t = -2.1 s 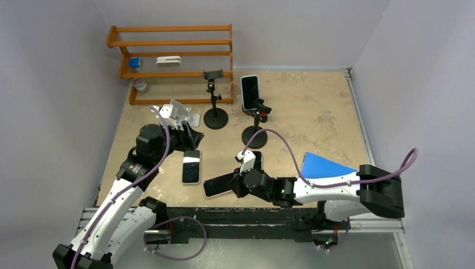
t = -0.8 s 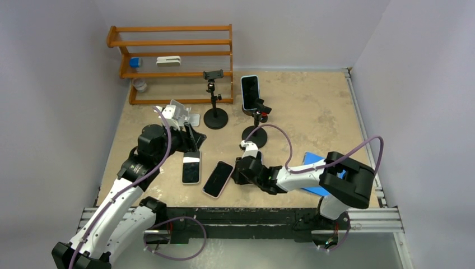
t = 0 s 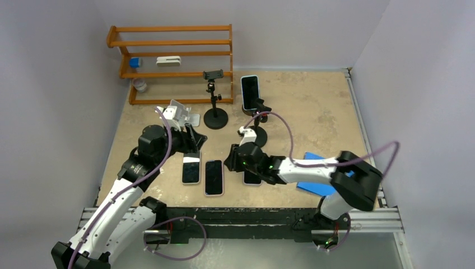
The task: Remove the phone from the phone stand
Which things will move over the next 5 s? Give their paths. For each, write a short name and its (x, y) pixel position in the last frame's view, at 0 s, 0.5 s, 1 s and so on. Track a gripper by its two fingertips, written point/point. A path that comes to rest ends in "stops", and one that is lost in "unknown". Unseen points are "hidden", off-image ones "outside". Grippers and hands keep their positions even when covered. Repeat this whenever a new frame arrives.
phone in lavender case: (253, 168) (253, 168) (250, 169) (244, 173) (238, 173) (230, 174) stops
robot's right gripper: (225, 162)/(231, 161) (252, 161)/(267, 164) (248, 158)/(261, 160) (239, 166)/(251, 168) (240, 175)/(248, 176) (230, 177)/(238, 177) (233, 170)/(243, 169) (257, 129)/(275, 132) (251, 118)/(270, 119) (248, 111)/(258, 112) (239, 109)/(249, 108)

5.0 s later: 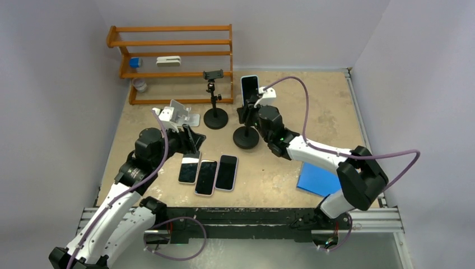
black round-base clamp stand: (246, 126) (227, 132) (212, 129) (207, 129) stops
robot's left gripper: (192, 133)/(205, 136) (187, 132)/(200, 134) (178, 130)/(192, 130) (177, 130)/(191, 130) (179, 130)/(192, 131) (181, 131)/(194, 132) stops
robot's right gripper: (238, 108)/(248, 107) (216, 118)/(224, 115) (199, 118)/(207, 114) (188, 116)/(204, 108) (205, 96)/(227, 90) (241, 75)/(262, 76) (238, 83)/(258, 81) (239, 81)/(259, 79) (245, 80)/(266, 77) (245, 85)/(262, 77) (243, 88)/(259, 79)

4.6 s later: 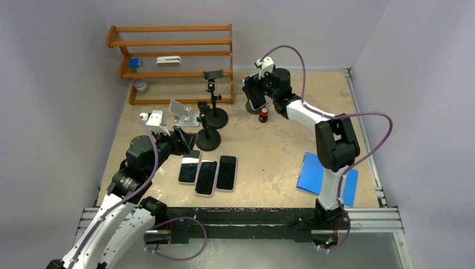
phone in light blue case: (255, 92) (255, 92) (256, 92) (253, 112) (249, 133) (251, 150) (253, 165) (247, 166) stops
robot's right gripper: (244, 88)/(260, 79) (243, 89)/(259, 81) (247, 89)/(260, 83) (250, 77)/(266, 71) (235, 114)/(252, 110) (243, 148)/(259, 146) (244, 156)/(260, 157) (238, 157)/(254, 159) (238, 158)/(254, 161) (238, 158)/(255, 161) (241, 159)/(257, 162)

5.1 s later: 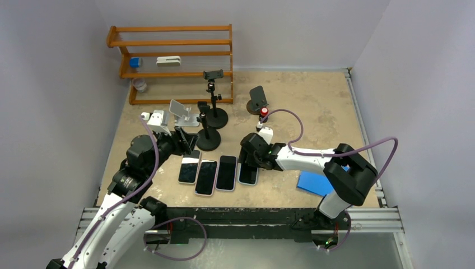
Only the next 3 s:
robot's right gripper: (241, 159)/(257, 162) (239, 158)/(257, 161) (238, 157)/(256, 161) (234, 171)/(244, 168) (209, 198)/(209, 198) (200, 202)/(200, 202) (204, 197)/(205, 196)

